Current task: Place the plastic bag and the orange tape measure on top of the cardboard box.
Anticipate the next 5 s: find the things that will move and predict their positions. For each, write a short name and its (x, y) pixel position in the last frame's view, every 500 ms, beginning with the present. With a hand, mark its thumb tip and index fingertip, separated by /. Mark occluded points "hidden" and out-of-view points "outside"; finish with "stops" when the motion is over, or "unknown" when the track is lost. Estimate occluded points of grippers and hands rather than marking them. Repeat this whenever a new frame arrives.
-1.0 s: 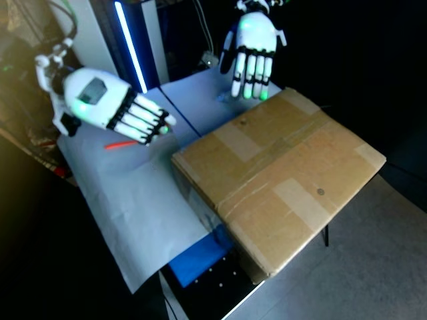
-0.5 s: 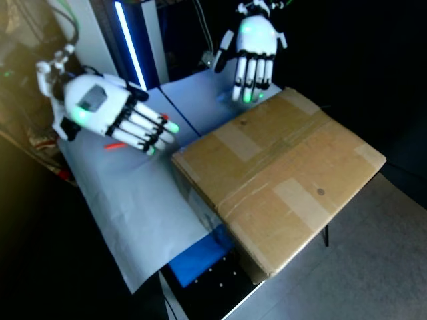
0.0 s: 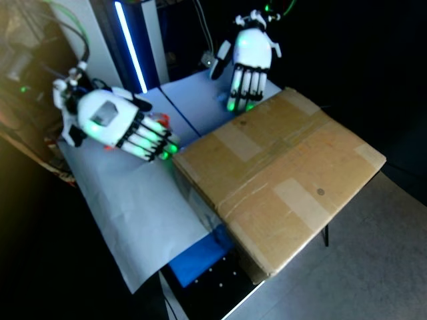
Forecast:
orange tape measure: (157, 125) (157, 125) (159, 127) (161, 127) (165, 109) (175, 79) (200, 69) (225, 74) (257, 101) (257, 130) (250, 160)
small white and blue plastic bag: (233, 98) (233, 98) (238, 98) (242, 99) (250, 91) (257, 63) (280, 40) (303, 41) (313, 65) (311, 93) (306, 123)
left robot hand: (150, 108)/(177, 141) (152, 116)/(178, 147) (153, 125)/(177, 145) (153, 127)/(175, 139) (157, 109)/(178, 124) (166, 84)/(189, 93) (186, 75)/(218, 80) (208, 78)/(245, 82) (239, 104)/(277, 109) (243, 126)/(278, 140) (239, 148)/(272, 173)
right robot hand: (213, 78)/(230, 110) (218, 88)/(232, 116) (231, 93)/(233, 115) (234, 93)/(239, 107) (239, 85)/(242, 98) (245, 58)/(246, 71) (264, 36)/(270, 48) (284, 35)/(291, 48) (293, 63)/(299, 76) (292, 93)/(298, 104) (288, 124)/(294, 132)

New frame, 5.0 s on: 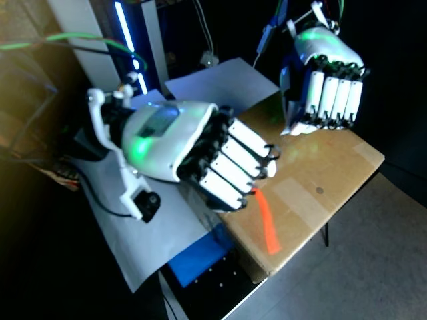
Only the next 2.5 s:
orange tape measure: (250, 160) hidden hidden hidden (254, 139) (254, 139)
small white and blue plastic bag: (306, 123) (308, 129) (310, 135) (317, 144) (320, 147) (320, 147)
left robot hand: (239, 148)/(272, 173) (236, 140)/(277, 166) (233, 133)/(282, 159) (229, 123)/(283, 152) (220, 99)/(275, 129) (201, 98)/(247, 51)
right robot hand: (288, 124)/(294, 132) (283, 125)/(303, 134) (278, 125)/(311, 136) (271, 119)/(317, 128) (266, 101)/(316, 107) (280, 65)/(352, 23)

